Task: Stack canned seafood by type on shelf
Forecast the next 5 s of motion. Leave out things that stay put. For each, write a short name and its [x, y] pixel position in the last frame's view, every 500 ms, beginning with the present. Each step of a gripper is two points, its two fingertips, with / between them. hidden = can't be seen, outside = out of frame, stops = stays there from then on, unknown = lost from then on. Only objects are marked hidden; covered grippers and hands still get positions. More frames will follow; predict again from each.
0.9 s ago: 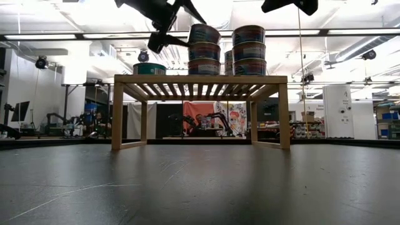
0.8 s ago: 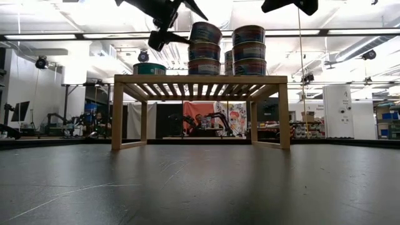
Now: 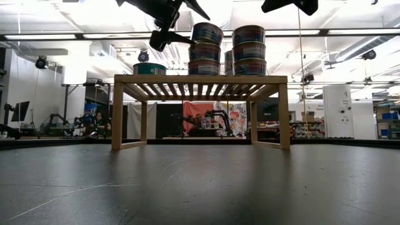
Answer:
left gripper: [210, 20]/[196, 43] [209, 21]/[193, 43] [208, 16]/[195, 39] outside outside outside outside outside outside [86, 2]/[99, 27] [92, 22]/[103, 41]
right gripper: outside outside outside outside outside outside outside outside outside [330, 10]/[327, 15] [320, 25]/[319, 29]

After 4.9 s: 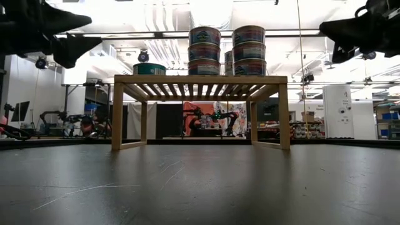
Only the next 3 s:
left gripper: [92, 21]/[102, 40] [94, 25]/[104, 43] [96, 30]/[105, 47] [97, 37]/[107, 53] [99, 43]/[108, 58] [99, 48]/[109, 61] [101, 52]/[109, 65]

